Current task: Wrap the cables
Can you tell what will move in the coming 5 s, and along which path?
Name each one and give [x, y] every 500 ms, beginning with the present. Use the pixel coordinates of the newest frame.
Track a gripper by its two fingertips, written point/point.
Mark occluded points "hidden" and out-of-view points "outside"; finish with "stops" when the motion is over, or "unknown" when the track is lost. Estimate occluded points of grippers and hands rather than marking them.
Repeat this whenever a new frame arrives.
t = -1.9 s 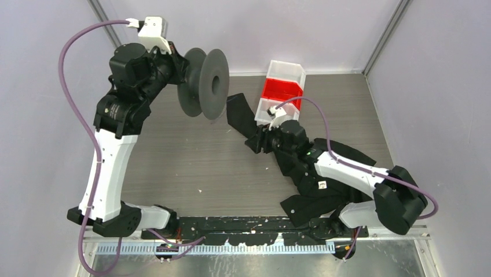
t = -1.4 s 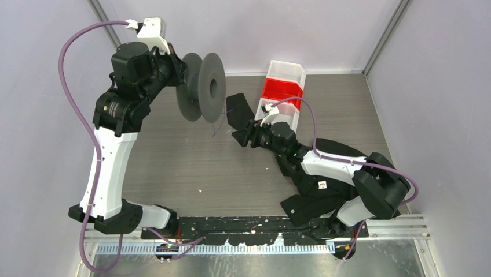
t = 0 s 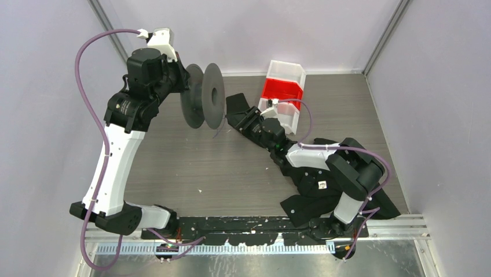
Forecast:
grey cable spool: [203, 96] [203, 96] [203, 96] [203, 96] [203, 96] [206, 103] [215, 119] [215, 130] [217, 136] [217, 140] [217, 143]
thin purple cable: [214, 116] [214, 116] [215, 116] [215, 116] [215, 117] [216, 121] [224, 127] [221, 127] [219, 129] [218, 133] [217, 136]
robot's left gripper: [187, 73]/[188, 73] [187, 73]/[189, 73] [187, 73]/[189, 73] [187, 73]/[189, 73] [188, 73]/[189, 73] [192, 78]/[193, 78] [206, 93]/[207, 93] [208, 104]/[209, 104] [210, 115]/[211, 115] [208, 116]/[209, 116] [210, 123]/[211, 124]
robot's right gripper: [227, 115]/[232, 119] [226, 111]/[230, 114] [228, 106]/[232, 111] [226, 109]/[230, 113] [225, 113]/[228, 116] [233, 109]/[233, 109] [232, 80]/[232, 80] [220, 86]/[220, 86] [209, 91]/[209, 91] [210, 104]/[211, 104] [210, 112]/[210, 112]

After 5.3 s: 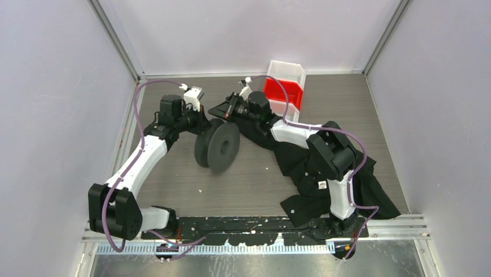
grey cable spool: [217, 144] [215, 147] [212, 149] [212, 151] [211, 152] [210, 147] [207, 141] [205, 145] [205, 146] [203, 146] [196, 122]
thin purple cable: [216, 138] [214, 140] [212, 142] [211, 143] [210, 145] [208, 143] [205, 139] [203, 143] [202, 144] [201, 145] [194, 121]
robot's left gripper: [209, 124]/[210, 124] [206, 123]/[211, 125] [206, 124]/[210, 125] [207, 124]/[209, 124] [208, 124]/[208, 125] [205, 123]/[206, 123] [197, 125]/[198, 125] [193, 124]/[194, 124] [192, 127]/[195, 127] [193, 131]/[193, 132] [183, 109]/[184, 109]
robot's right gripper: [209, 112]/[209, 112] [206, 115]/[206, 115] [204, 115]/[204, 115] [203, 117]/[203, 117] [202, 114]/[205, 119] [233, 93]/[244, 103] [232, 111]/[248, 118] [217, 120]/[234, 127] [216, 121]/[233, 129] [216, 121]/[233, 129] [238, 121]/[257, 127]

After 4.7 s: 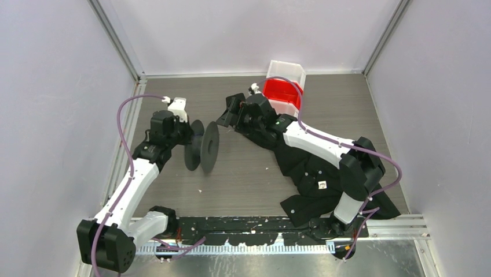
grey cable spool: [202, 146] [190, 101] [191, 105] [190, 97] [192, 96] [192, 97] [192, 99] [193, 101] [193, 103] [197, 108] [202, 114]
thin purple cable: [200, 145] [188, 101] [189, 106] [192, 102] [196, 103] [201, 112] [208, 121] [213, 130] [220, 133] [210, 130] [208, 126]
robot's left gripper: [191, 131]/[191, 131] [173, 86]/[174, 86] [172, 89]/[173, 89] [168, 84]/[169, 84] [170, 83]/[170, 83] [170, 83]/[171, 83] [170, 86]/[171, 86] [171, 91]/[172, 91] [172, 93]/[173, 92] [177, 99]/[178, 98] [187, 104]/[188, 104]
robot's right gripper: [218, 122]/[236, 129] [254, 115]/[273, 123] [231, 117]/[244, 121] [213, 124]/[224, 121] [209, 117]/[220, 112] [210, 110]/[212, 109] [219, 129]/[220, 129] [226, 142]/[226, 142] [242, 148]/[242, 148] [225, 136]/[225, 136] [211, 117]/[211, 117]

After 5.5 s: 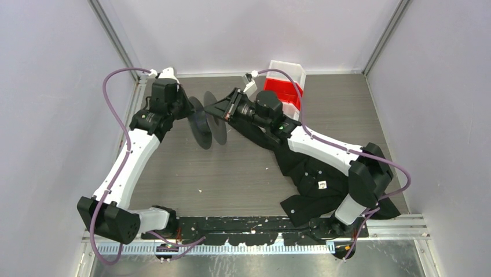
grey cable spool: [207, 120] [208, 126] [204, 116] [196, 86] [197, 81] [198, 82] [197, 82] [195, 81] [195, 90] [200, 108] [210, 125]
thin purple cable: [206, 122] [214, 140] [210, 127] [212, 107] [214, 105] [216, 108] [216, 110] [217, 112] [208, 125] [208, 119] [212, 122]
robot's left gripper: [190, 106]/[191, 106] [195, 109]/[196, 109] [191, 103]/[192, 103] [174, 67]/[175, 67] [177, 66]/[178, 66] [178, 65]/[179, 65] [179, 65]/[180, 65] [176, 65]/[177, 65] [171, 76]/[172, 76] [187, 92]/[188, 92] [201, 105]/[202, 105]
robot's right gripper: [206, 108]/[206, 109] [204, 104]/[205, 105] [222, 108]/[228, 109] [237, 130]/[247, 127] [230, 108]/[238, 108] [219, 97]/[225, 98] [214, 95]/[219, 96] [219, 103]/[219, 103] [220, 141]/[221, 141] [219, 105]/[220, 105] [229, 84]/[229, 84]

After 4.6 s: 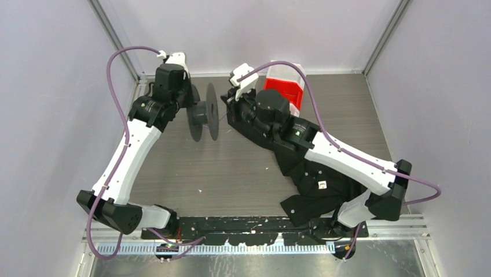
grey cable spool: [203, 112] [212, 130] [216, 123] [220, 114] [222, 108] [220, 110] [217, 113] [209, 113] [209, 115] [210, 116] [213, 116]
thin purple cable: [209, 116] [212, 124] [218, 119] [223, 114] [226, 112] [224, 116] [220, 119] [210, 119] [206, 118] stops
robot's left gripper: [190, 95]/[191, 95] [205, 108]/[205, 109] [208, 101]/[209, 101] [201, 92]/[201, 92] [202, 104]/[202, 103] [201, 106]/[201, 105] [198, 112]/[198, 111] [189, 109]/[190, 108] [189, 111]/[189, 110] [191, 115]/[191, 114] [191, 114]/[192, 114]
robot's right gripper: [223, 96]/[224, 96] [233, 79]/[234, 79] [240, 103]/[241, 103] [245, 102]/[245, 102] [247, 102]/[247, 102] [238, 106]/[238, 106] [229, 116]/[229, 116] [217, 120]/[217, 119] [211, 123]/[212, 122] [211, 124]/[215, 117] [213, 119]/[218, 112]

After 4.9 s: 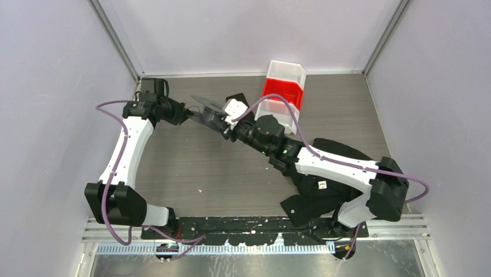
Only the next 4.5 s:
grey cable spool: [213, 116] [213, 118] [212, 139] [213, 154] [215, 155] [216, 155] [215, 155] [223, 152] [233, 143] [231, 137]
thin purple cable: [205, 116] [209, 119] [209, 136] [211, 146] [215, 144] [216, 143] [215, 144] [223, 135] [233, 117] [228, 108]
robot's left gripper: [191, 114]/[192, 114] [195, 102]/[196, 102] [221, 132]/[221, 132] [207, 134]/[207, 134] [216, 135]/[216, 136] [216, 135]/[217, 136] [216, 135]/[216, 136] [221, 131]/[221, 132] [230, 116]/[230, 117] [234, 102]/[233, 103]
robot's right gripper: [212, 121]/[217, 114] [237, 100]/[248, 92] [243, 91]/[252, 84] [241, 114]/[249, 110] [238, 107]/[245, 102] [217, 117]/[223, 112] [226, 127]/[226, 127] [249, 134]/[255, 127] [275, 109]/[282, 98] [279, 94]/[276, 86]

